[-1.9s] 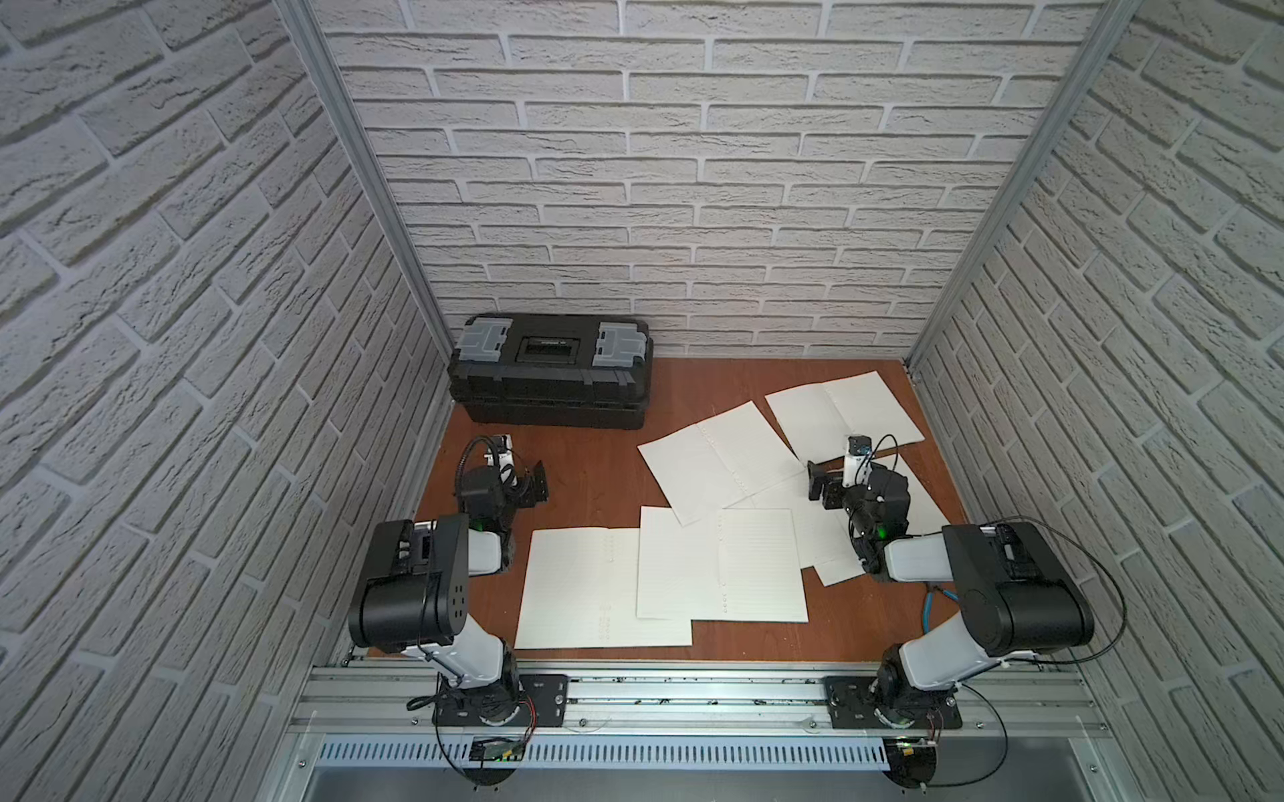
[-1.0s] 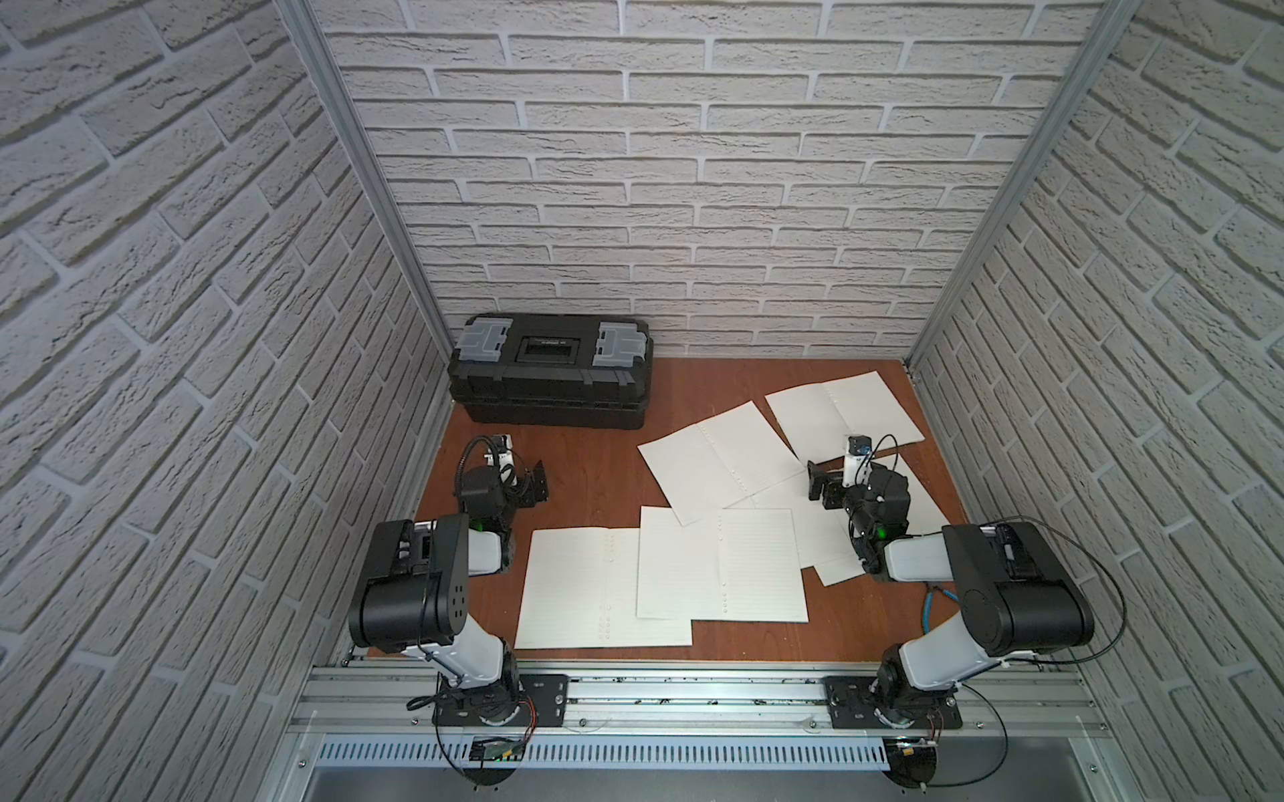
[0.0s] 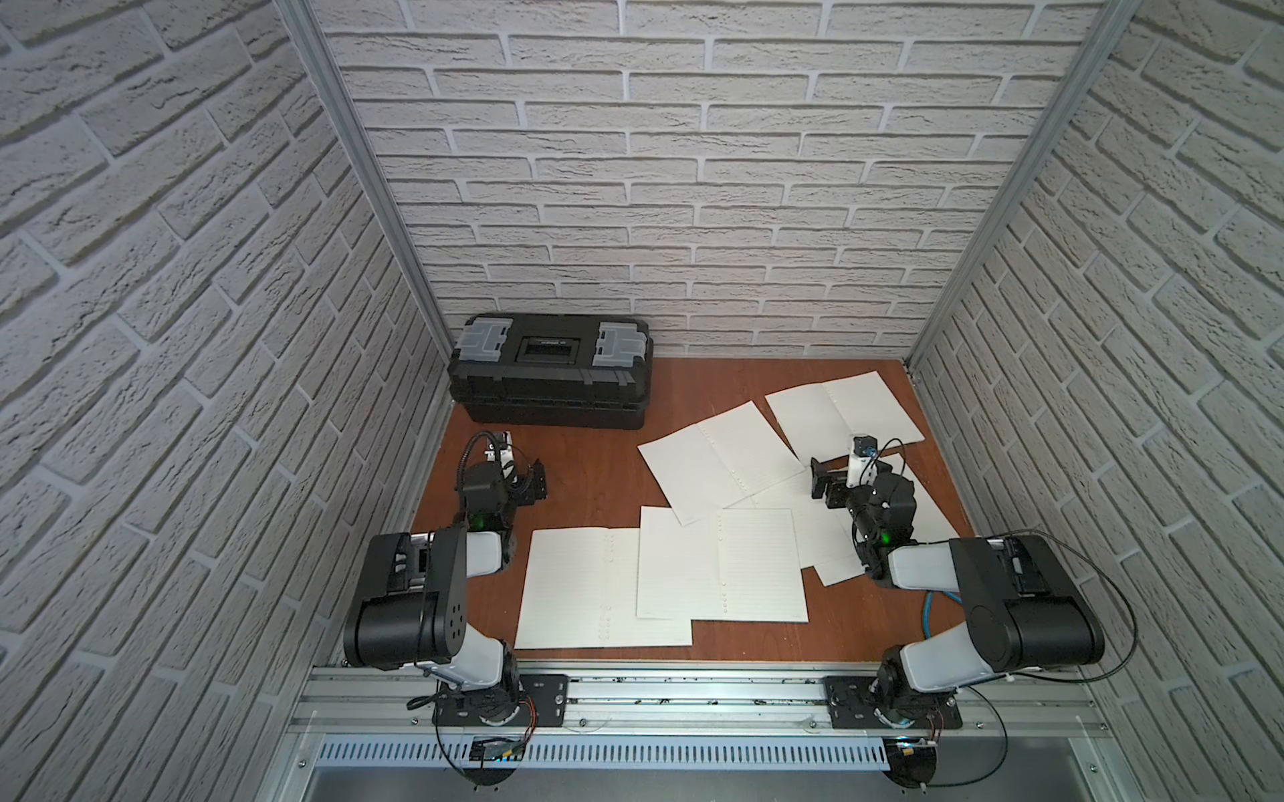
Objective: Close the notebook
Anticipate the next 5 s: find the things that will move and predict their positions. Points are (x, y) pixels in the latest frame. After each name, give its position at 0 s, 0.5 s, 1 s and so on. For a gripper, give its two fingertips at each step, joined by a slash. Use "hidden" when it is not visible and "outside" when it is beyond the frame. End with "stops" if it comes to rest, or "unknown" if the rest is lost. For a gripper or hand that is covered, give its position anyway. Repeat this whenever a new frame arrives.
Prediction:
robot's left gripper: (490, 467)/(536, 464) (486, 437)/(536, 435) (476, 412)/(528, 400) (500, 419)/(548, 400) (551, 434)/(596, 421) (599, 439)/(642, 430) (619, 453)/(661, 441) (636, 462)/(677, 449) (641, 473)/(678, 461) (649, 476)/(684, 464) (650, 479)/(684, 467)
robot's right gripper: (813, 461)/(858, 457) (821, 450)/(868, 448) (863, 387)/(914, 401) (850, 404)/(900, 418) (809, 415)/(856, 422) (768, 422)/(811, 425) (759, 416)/(798, 419) (759, 428)/(792, 430) (759, 426)/(791, 428) (759, 430)/(790, 433) (756, 438)/(787, 440)

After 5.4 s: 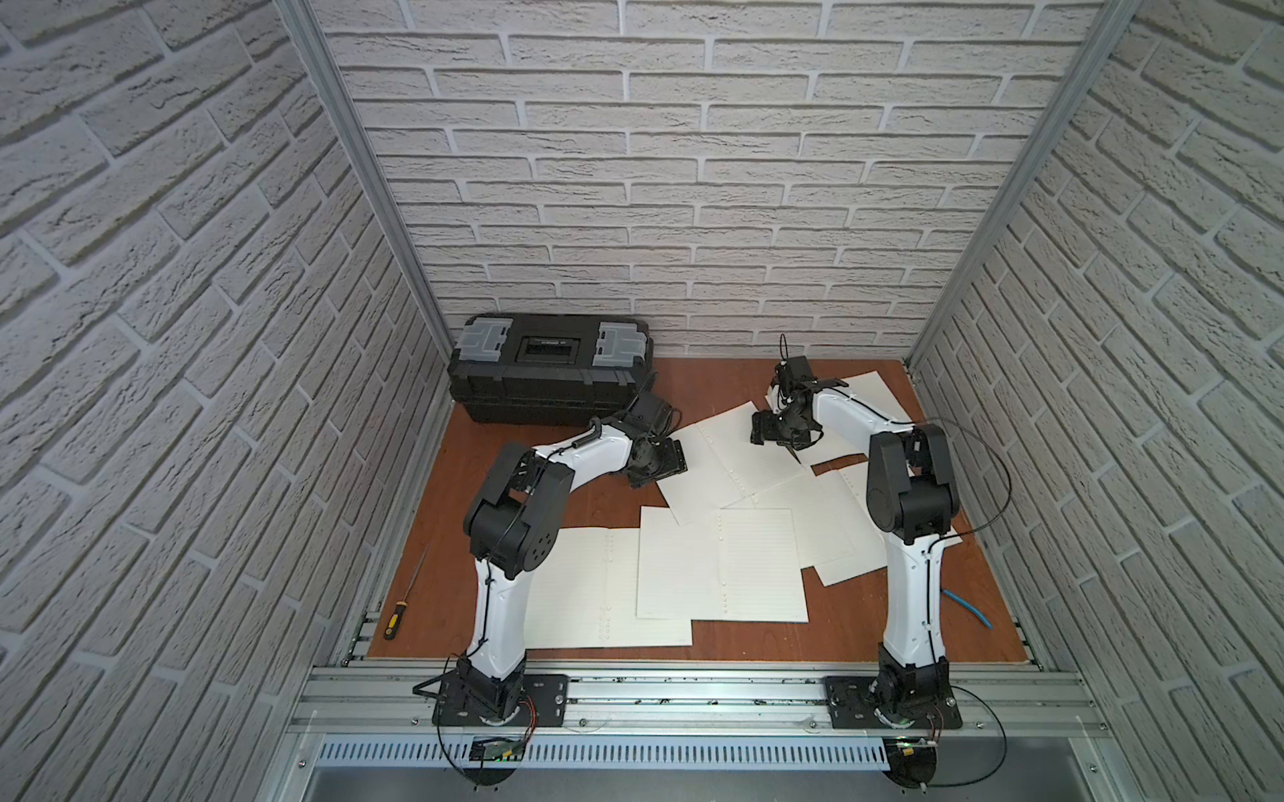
robot's left gripper: (654, 478)/(684, 468) (658, 478)/(687, 468) (663, 464)/(692, 454) (668, 463)/(691, 455) (673, 463)/(682, 460) (673, 462)/(677, 461) (673, 460)/(675, 460) (665, 470)/(667, 470) (662, 460)/(674, 459) (671, 449)/(689, 447) (695, 447)/(715, 445)

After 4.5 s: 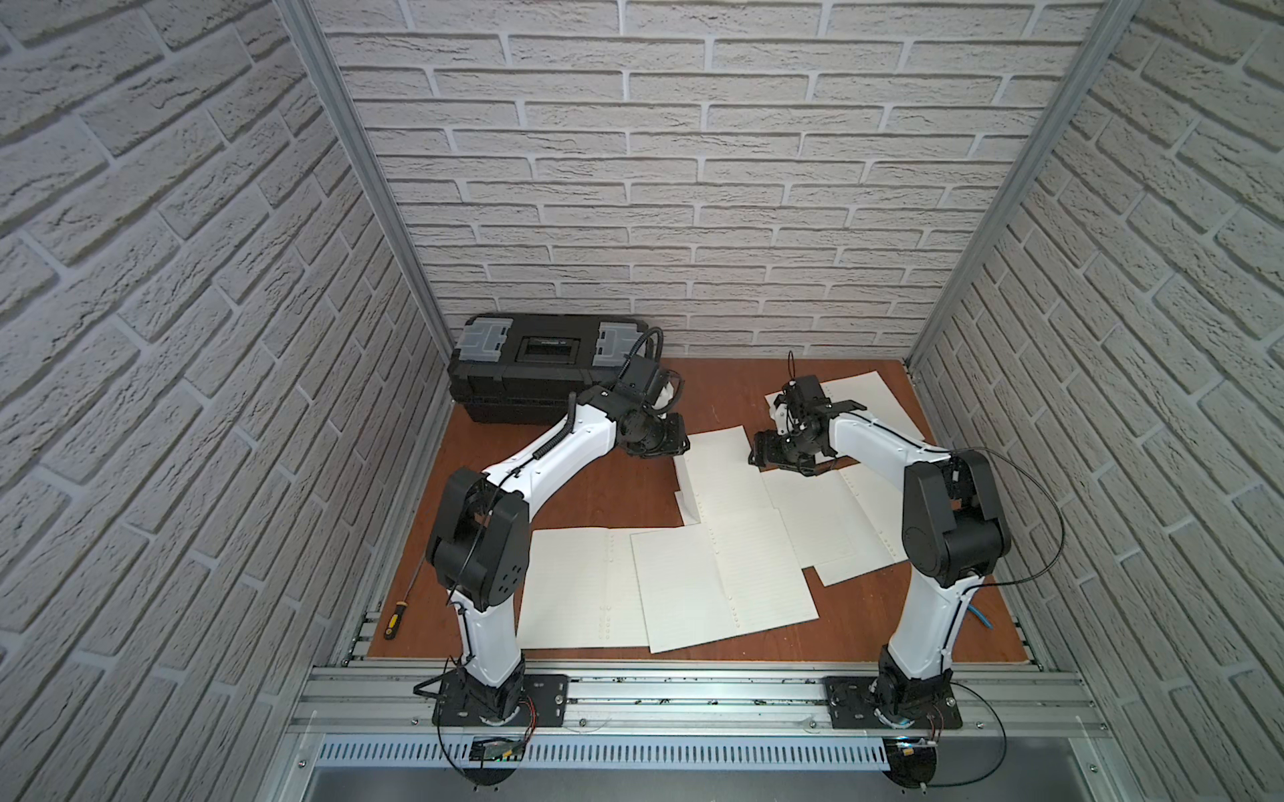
robot's left gripper: (671, 449)/(689, 447) (695, 447)/(715, 445) (716, 437)/(737, 435) (721, 446)/(740, 443) (708, 465)/(727, 463) (705, 476)/(723, 476) (700, 475)/(719, 476) (689, 478)/(712, 480) stops
robot's right gripper: (751, 461)/(780, 465) (757, 458)/(786, 464) (771, 444)/(801, 452) (773, 439)/(803, 447) (769, 437)/(794, 445) (764, 450)/(784, 456) (752, 461)/(770, 466) (748, 466)/(764, 471) stops

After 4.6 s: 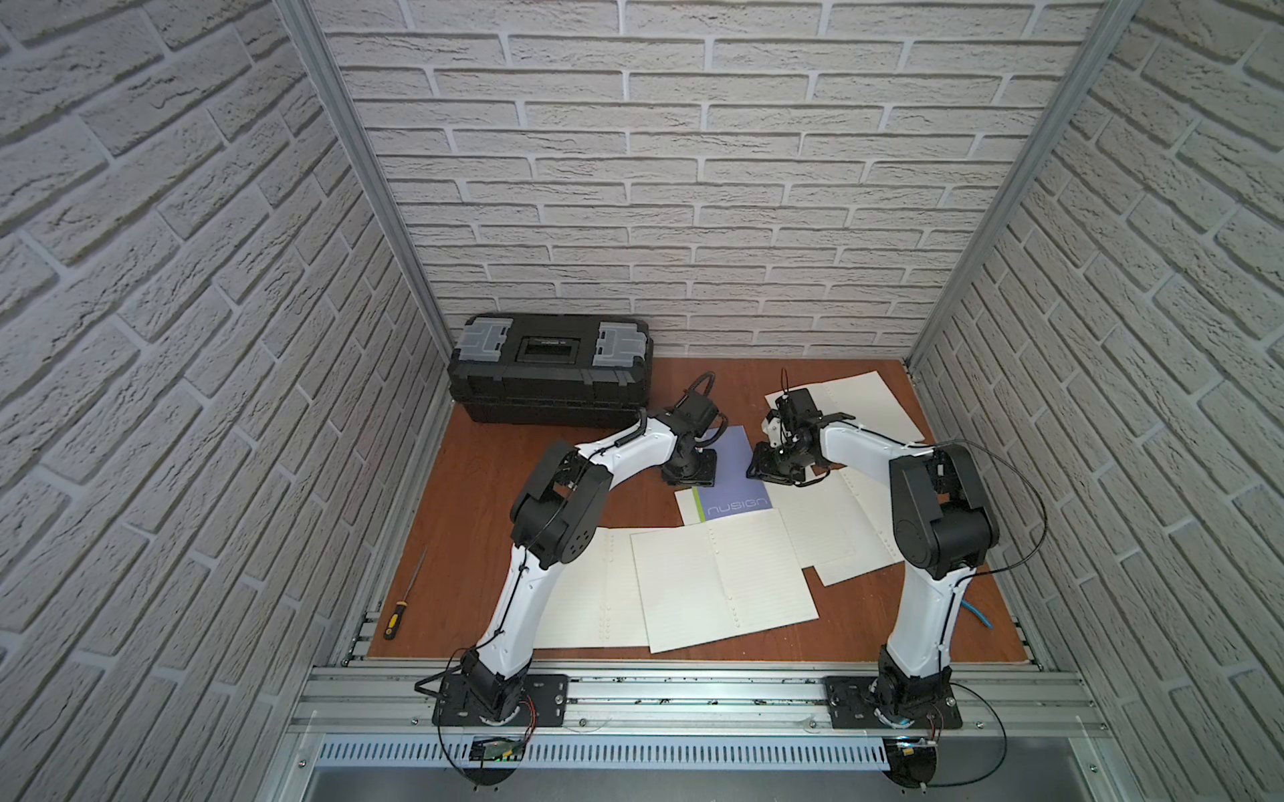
purple-covered notebook: (728, 475) (720, 468) (711, 460) (702, 453) (703, 452) (704, 451) (704, 451) (704, 445) (703, 433) (702, 421) (701, 413)
robot's left gripper: (691, 482)/(713, 483) (689, 476)/(711, 475) (685, 454)/(707, 452) (671, 450)/(695, 449) (663, 478)/(688, 476) (670, 477)/(694, 476) (671, 480)/(694, 479) (674, 469)/(696, 468) (669, 455)/(691, 453) (670, 440)/(692, 439) (672, 435)/(694, 434)
robot's right gripper: (748, 475)/(762, 478) (745, 473)/(758, 475) (732, 461)/(744, 464) (725, 453)/(738, 456) (727, 459)/(742, 461) (728, 467)/(743, 469) (728, 469)/(741, 470) (728, 466)/(740, 468) (721, 450)/(734, 453) (719, 439)/(732, 442) (719, 425)/(731, 429)

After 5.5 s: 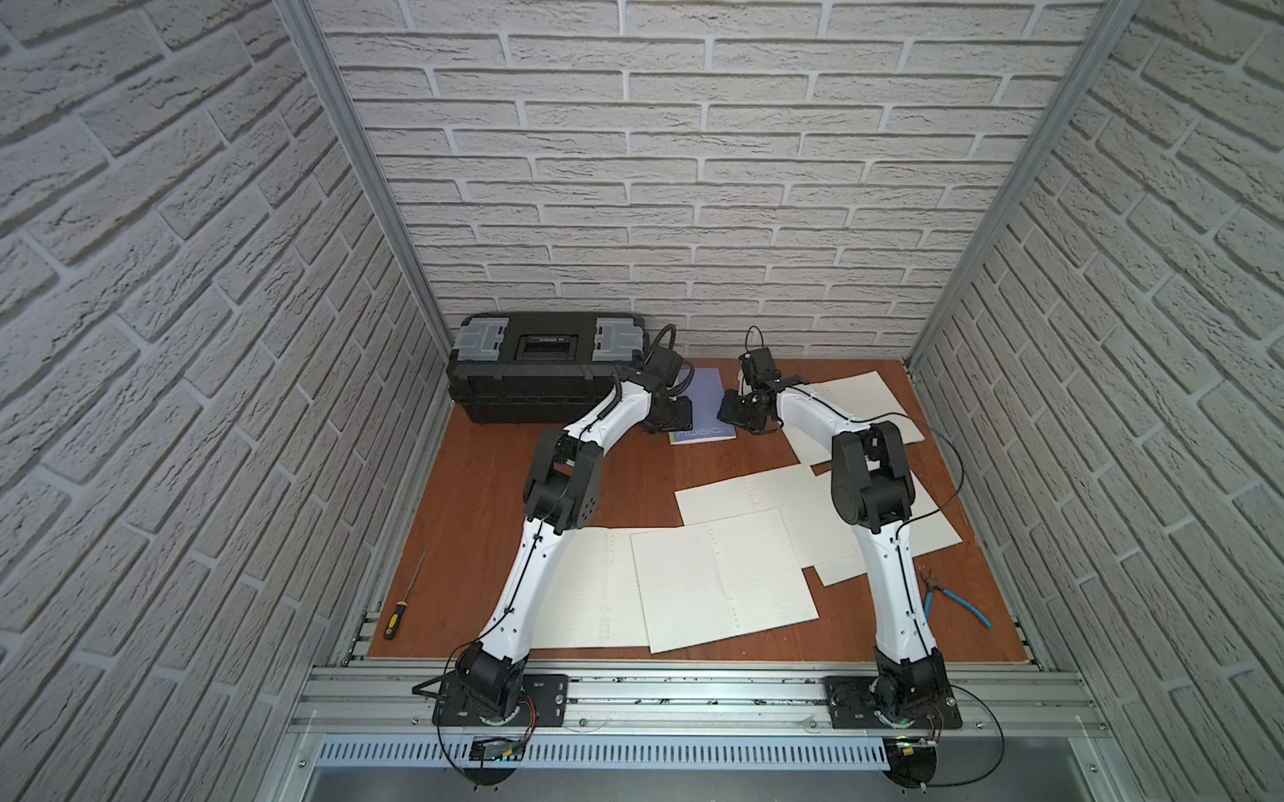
robot's left gripper: (672, 429)/(694, 427) (671, 428)/(695, 426) (665, 429)/(692, 427) (661, 430)/(691, 431) (661, 430)/(692, 432) (659, 427)/(694, 431) (659, 415)/(695, 420) (654, 446)/(692, 451) (629, 495)/(670, 499) (619, 544)/(660, 546) (630, 553)/(669, 554)
robot's right gripper: (718, 417)/(730, 421) (717, 413)/(729, 418) (713, 416)/(725, 421) (710, 420)/(722, 425) (709, 423)/(721, 428) (708, 424)/(723, 431) (715, 427)/(733, 433) (735, 441)/(755, 446) (756, 494)/(779, 498) (772, 542)/(797, 547) (775, 545)/(800, 550)

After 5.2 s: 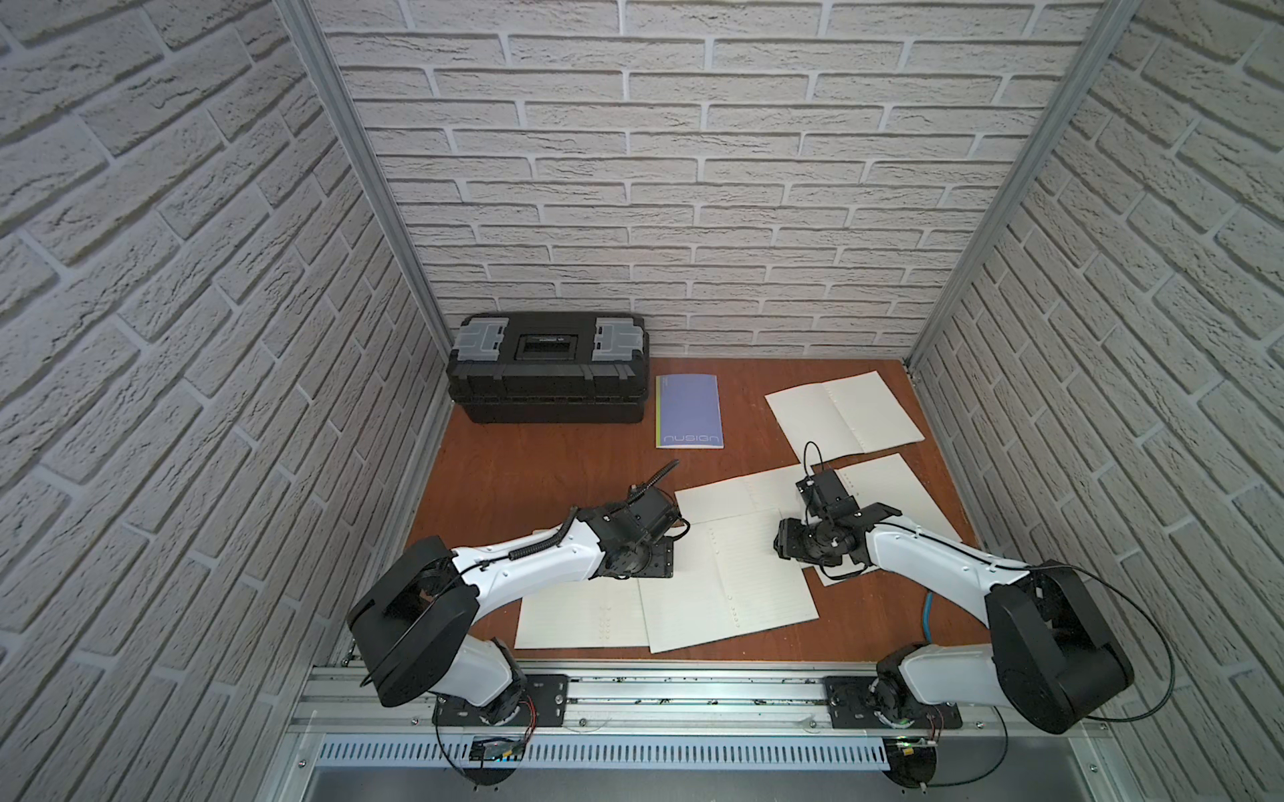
robot's left gripper: (627, 561)/(666, 561) (632, 566)/(670, 565) (636, 571)/(672, 569) (638, 572)/(673, 569) (642, 567)/(676, 564) (644, 561)/(678, 557) (646, 558)/(677, 555) (650, 555)/(681, 551) (653, 551)/(682, 547) (648, 555)/(678, 551) (660, 553)/(689, 548)

